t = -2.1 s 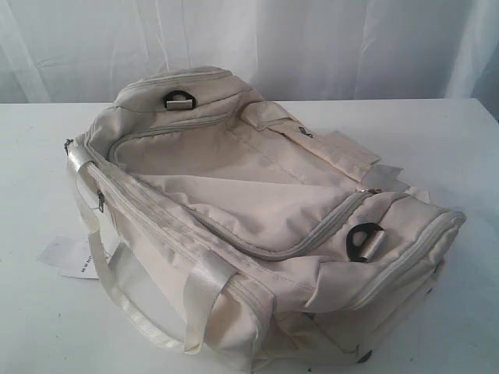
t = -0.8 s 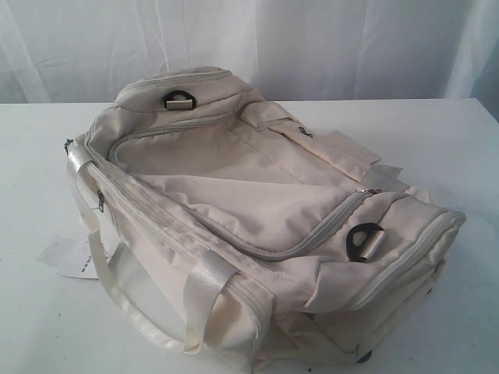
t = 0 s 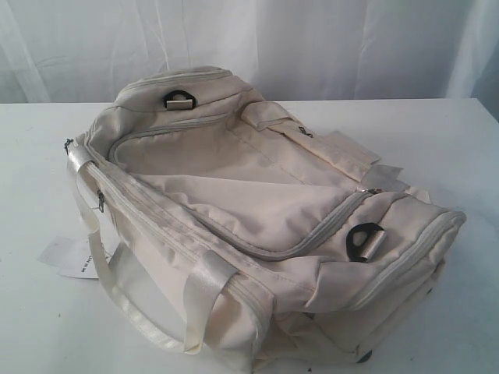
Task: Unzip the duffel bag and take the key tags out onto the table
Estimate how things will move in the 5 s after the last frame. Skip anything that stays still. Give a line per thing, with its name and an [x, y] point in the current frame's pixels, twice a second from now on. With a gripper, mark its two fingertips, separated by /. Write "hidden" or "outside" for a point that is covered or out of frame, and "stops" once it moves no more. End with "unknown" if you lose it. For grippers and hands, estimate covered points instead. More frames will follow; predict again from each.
beige duffel bag: [257, 218] [257, 218] [257, 218] [257, 218] [257, 218] [256, 219] [237, 226] [205, 248] [195, 261] stops
robot's left gripper: outside outside outside [78, 82]/[141, 86] [122, 68]/[168, 104] [142, 96]/[185, 124] [155, 136]/[160, 139] outside outside/[24, 235] outside/[50, 84] [54, 163]/[102, 155]
robot's right gripper: outside outside [381, 262]/[382, 262] [369, 273]/[370, 273] [375, 282]/[452, 283] [352, 234]/[426, 275] [378, 256]/[383, 259] [393, 202]/[396, 203] [376, 209]/[414, 225] [351, 106]/[411, 128] [330, 154]/[385, 172]

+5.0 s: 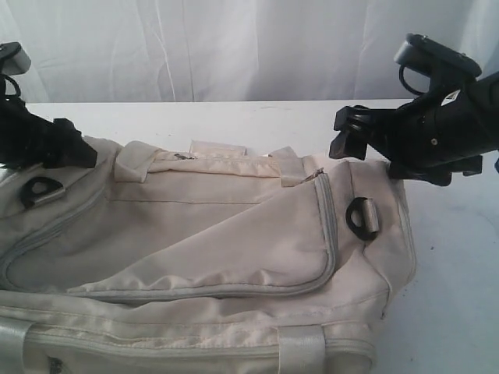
beige duffel bag: [195, 261] [195, 258] [193, 269] [171, 271] [168, 272] [168, 272] [168, 272] [170, 270] [178, 264] [189, 261] [189, 258]
robot's left gripper: [52, 160]/[101, 153] [62, 144]/[71, 143] outside outside outside outside/[10, 131] outside/[32, 152] [5, 165]/[17, 178] outside/[4, 142] outside outside
robot's right gripper: [330, 153]/[386, 171] [375, 166]/[377, 167] [461, 171]/[461, 171] [433, 152]/[434, 153] [359, 131]/[409, 153] [329, 167]/[361, 179] [343, 170]/[347, 171] [345, 159]/[350, 161] [381, 159]/[385, 161] [395, 164]/[400, 166] [400, 170]/[405, 172]

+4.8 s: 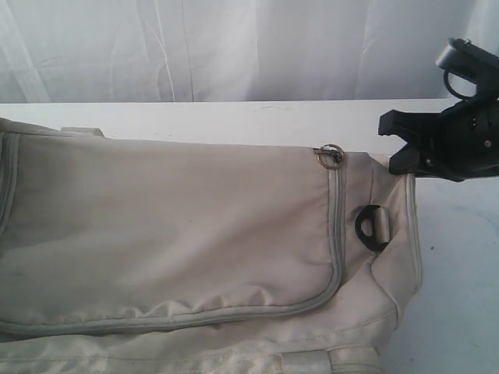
beige duffel bag: [189, 259] [189, 256] [180, 253] [173, 253] [172, 253] [172, 253] [172, 253] [172, 253] [172, 254] [172, 256] [172, 258]
robot's right gripper: [400, 170]/[404, 172] [400, 170]/[405, 171] [406, 155]/[419, 158] [332, 154]/[364, 129] [297, 176]/[319, 151] [304, 154]/[304, 153] [323, 200]/[323, 200] [321, 192]/[325, 185] [305, 205]/[325, 179] [307, 200]/[321, 181] [320, 228]/[331, 206]

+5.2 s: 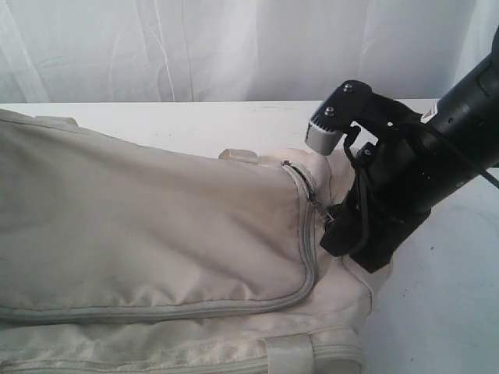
robot's left gripper: outside outside [66, 104]/[84, 123] [213, 138]/[232, 192] [233, 176]/[254, 222] [244, 180]/[269, 215] [254, 199]/[265, 219] [259, 178]/[260, 181] [260, 169]/[262, 171] stops
robot's right gripper: [327, 249]/[337, 226] [320, 266]/[333, 246] [316, 252]/[330, 232] [316, 252]/[330, 233] [304, 231]/[334, 209] [303, 264]/[327, 250] [292, 251]/[317, 241] [285, 250]/[312, 245] [284, 238]/[306, 235] [299, 269]/[304, 266] [310, 285]/[311, 285]

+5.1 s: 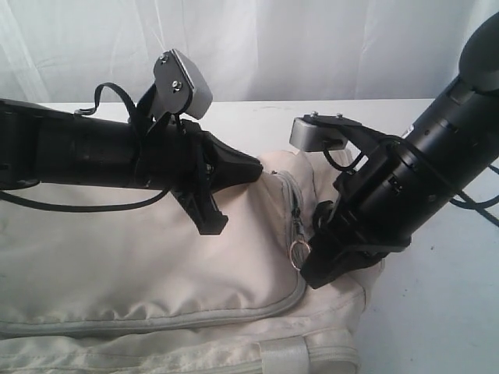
robot's left gripper: [258, 168]/[260, 170] [258, 154]/[261, 156] [259, 129]/[261, 131] [258, 126]/[261, 128] [259, 118]/[274, 132] [249, 83]/[278, 110] [191, 223]/[201, 271] [252, 271]/[257, 330] [251, 279]/[257, 326] [256, 300]/[256, 306] [187, 335]/[187, 342]
robot's right gripper: [308, 285]/[309, 284] [299, 281]/[300, 280] [302, 332]/[303, 331] outside outside [316, 294]/[343, 256] [282, 240]/[318, 221] [272, 227]/[296, 217] [272, 226]/[295, 217] [272, 226]/[295, 217] [287, 218]/[292, 216]

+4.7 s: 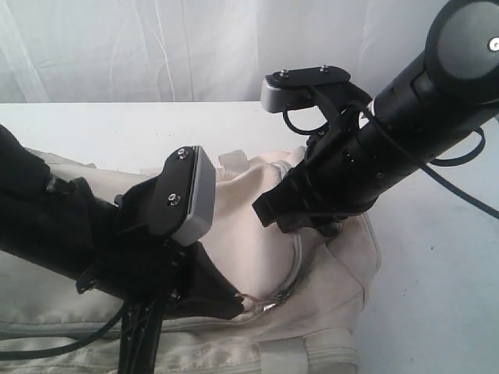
beige duffel bag: [170, 266] [170, 266] [171, 266] [173, 266] [178, 268] [179, 269] [179, 269] [179, 269] [183, 276] [189, 281] [190, 282]
robot's left gripper: [246, 298]/[247, 304] [130, 351]/[130, 359] outside outside outside outside outside outside outside outside outside
robot's right gripper: [276, 225]/[294, 217] [296, 212]/[299, 210] [314, 209]/[316, 208] [332, 184]/[335, 182] [333, 199]/[346, 189] [170, 198]/[206, 150] [13, 357]/[43, 292] outside/[31, 333] outside outside outside

